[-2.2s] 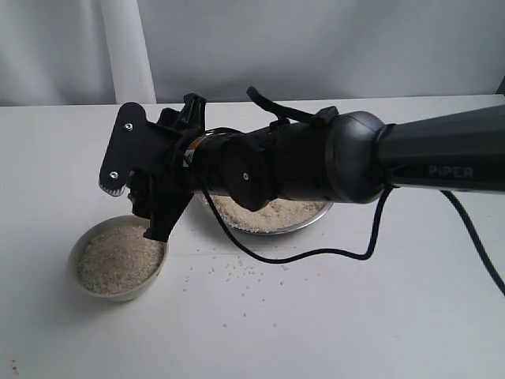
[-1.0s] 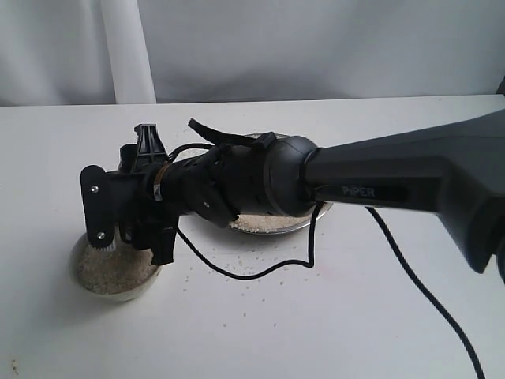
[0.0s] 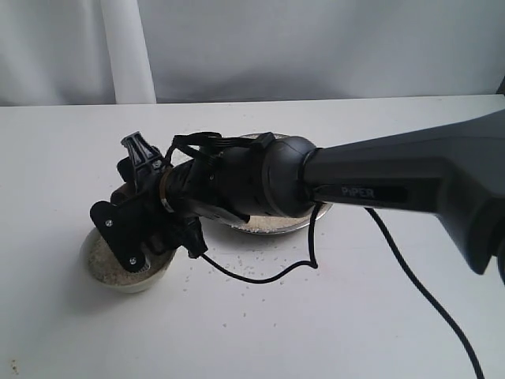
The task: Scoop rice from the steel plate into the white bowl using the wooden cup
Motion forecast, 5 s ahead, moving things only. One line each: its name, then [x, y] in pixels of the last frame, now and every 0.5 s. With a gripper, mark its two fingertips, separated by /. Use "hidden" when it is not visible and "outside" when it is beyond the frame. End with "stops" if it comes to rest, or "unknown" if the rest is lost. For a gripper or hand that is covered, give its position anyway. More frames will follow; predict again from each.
wooden cup: [140, 201] [152, 192] [158, 183] [166, 175] [161, 172] [161, 171] [150, 174] [152, 168] [162, 162] [173, 162] hidden
white bowl: [128, 253] [142, 243] [143, 242] [144, 242] [144, 242] [144, 242] hidden hidden [144, 242] stops
robot's right gripper: [162, 218]/[133, 173] [175, 203]/[142, 162] [186, 190]/[149, 151] [190, 182]/[150, 145] [177, 178]/[129, 147] [176, 175]/[128, 145] [166, 175]/[113, 148] [168, 171]/[114, 144] [188, 157]/[139, 128] [186, 172]/[143, 135] [242, 133]/[234, 78]

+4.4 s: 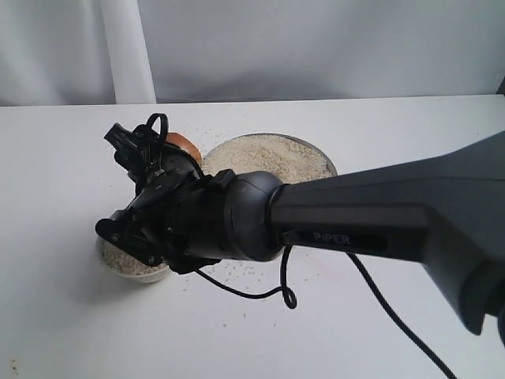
wooden cup: [173, 162] hidden hidden hidden hidden hidden [268, 161] [252, 132] [213, 88] [188, 128] hidden
robot's right gripper: [188, 167]/[142, 134] [218, 141]/[203, 87] [309, 151]/[305, 103] [332, 155]/[310, 117] [319, 161]/[296, 125] [298, 177]/[283, 138] [265, 182]/[269, 140] [249, 160]/[263, 118] [215, 111]/[234, 62] [178, 158]/[176, 104] [176, 178]/[161, 127]

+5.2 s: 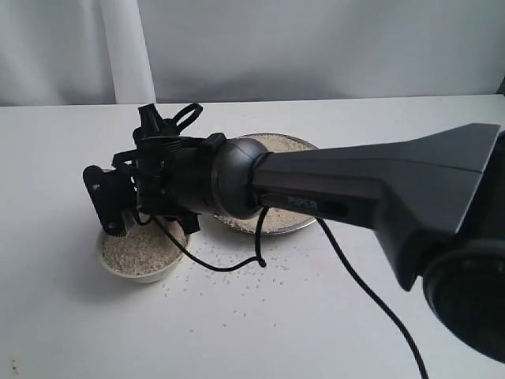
wooden cup: hidden [164, 167] [164, 175] [155, 171] [154, 171] [161, 171] [159, 165] [158, 123] [158, 55] hidden [453, 16]
robot's right gripper: [178, 184]/[159, 135] [175, 179]/[150, 132] [175, 185]/[143, 143] [170, 180]/[132, 141] [173, 177]/[127, 144] [180, 177]/[131, 146] [181, 168]/[128, 139] [181, 168]/[128, 139] [160, 141]/[145, 71] outside [404, 12]/outside

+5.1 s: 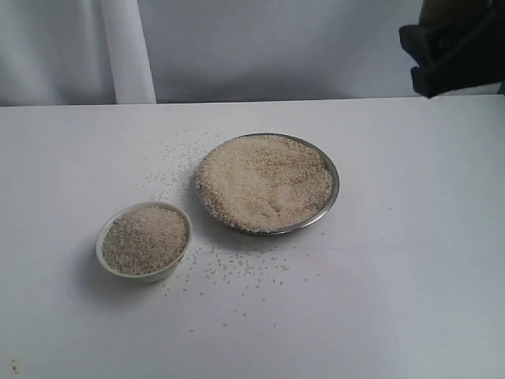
wooden cup: [453, 16] [439, 135] [383, 213] [377, 216] [376, 219] [377, 220] stops
robot's right gripper: [408, 31]/outside [394, 138]/[453, 118] [347, 216]/[389, 196] [342, 218]/[382, 197] [340, 223]/[380, 201] [339, 229]/[390, 207] [351, 211]/[407, 180] [424, 90]/[471, 69] outside outside outside

